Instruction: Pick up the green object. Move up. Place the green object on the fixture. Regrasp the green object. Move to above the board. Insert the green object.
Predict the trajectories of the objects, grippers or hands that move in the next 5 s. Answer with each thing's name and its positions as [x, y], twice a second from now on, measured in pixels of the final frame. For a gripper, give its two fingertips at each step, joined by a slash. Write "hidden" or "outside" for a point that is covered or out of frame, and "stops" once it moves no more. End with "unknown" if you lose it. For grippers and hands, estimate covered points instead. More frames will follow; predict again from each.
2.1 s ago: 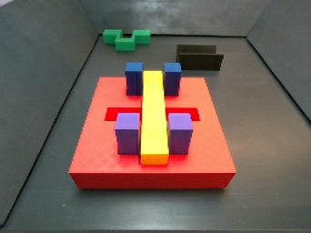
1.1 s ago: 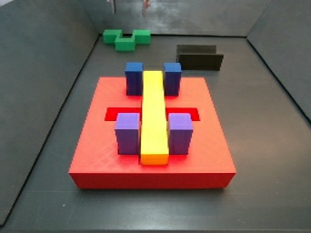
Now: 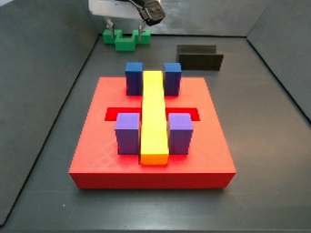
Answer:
green arch-shaped block: [126, 39] [126, 39] [126, 39] [126, 39] [125, 39] [123, 39] [123, 40] [124, 40] [124, 31] [131, 26] [146, 15]
gripper: [139, 39]/[114, 37] [138, 40]/[113, 38] [137, 42]/[112, 40] [137, 45]/[112, 43] [130, 47]/[119, 46] [128, 46]/[117, 45] [127, 48]/[116, 47] [129, 48]/[118, 47] [127, 32]/[115, 32] [134, 36]/[122, 35] [152, 20]/[139, 18]

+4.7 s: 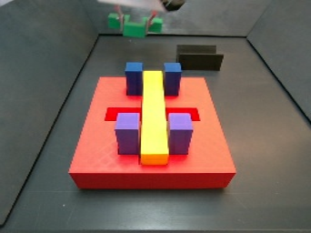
green arch-shaped block: [135, 25] [154, 8] [172, 0] [181, 0] [187, 5] [197, 17] [204, 28] [209, 37] [209, 42] [206, 45] [204, 47]
gripper: [140, 33]/[128, 31] [160, 13]/[145, 11] outside outside [194, 1]/[178, 1] [206, 12]/[190, 12] [214, 25]/[199, 25] [221, 33]/[206, 34] [219, 39]/[205, 39] [215, 43]/[201, 44] [214, 46]/[200, 46]

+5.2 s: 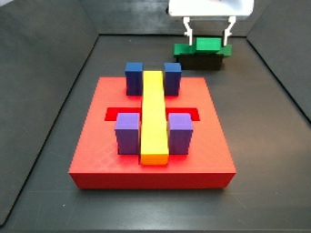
gripper: [224, 45]/[192, 45] [236, 24]/[202, 27] [242, 13]/[207, 15] [243, 14]/[209, 12] [243, 11]/[209, 8] [234, 16]/[199, 16] [235, 15]/[200, 20] [236, 18]/[201, 22] [230, 30]/[197, 32] [226, 37]/[194, 38] [223, 42]/[192, 43]

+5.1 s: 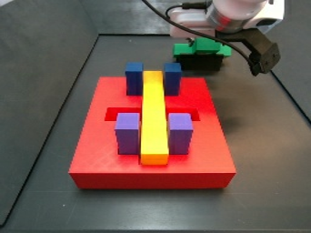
gripper: [222, 43]/[191, 44] [223, 48]/[193, 47] [221, 48]/[191, 48] [220, 49]/[190, 48] [211, 49]/[198, 48] [210, 47]/[196, 47] [210, 47]/[196, 46] [215, 28]/[201, 28] outside outside outside

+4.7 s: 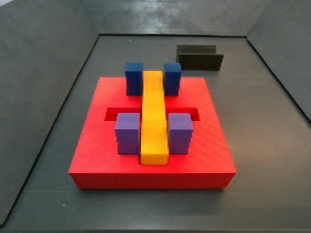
green arch-shaped block: hidden hidden hidden [173, 6] [172, 22] [171, 39] [169, 51] [168, 62] [166, 67] [163, 68] [159, 73]
gripper: outside outside outside outside [189, 0]/outside [186, 18]/[157, 18] [184, 34]/[157, 35] [182, 48]/[156, 49] [179, 53]/[153, 54] [174, 53]/[148, 55] [171, 61]/[146, 62]

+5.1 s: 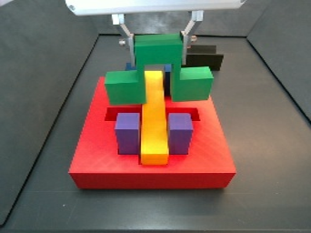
green arch-shaped block: [159, 74] [155, 76] [150, 78] [152, 83] [154, 87] [155, 91] [155, 94] [153, 96] [152, 97] [152, 102] [153, 110]
gripper: [170, 61]/[145, 62] [167, 63]/[142, 65] [158, 66]/[134, 68] [164, 70]/[139, 72] [164, 75]/[141, 77] [165, 80]/[142, 81] [166, 84]/[142, 85] [165, 85]/[141, 86] [162, 87]/[139, 87] [164, 94]/[142, 94] [164, 105]/[143, 105]

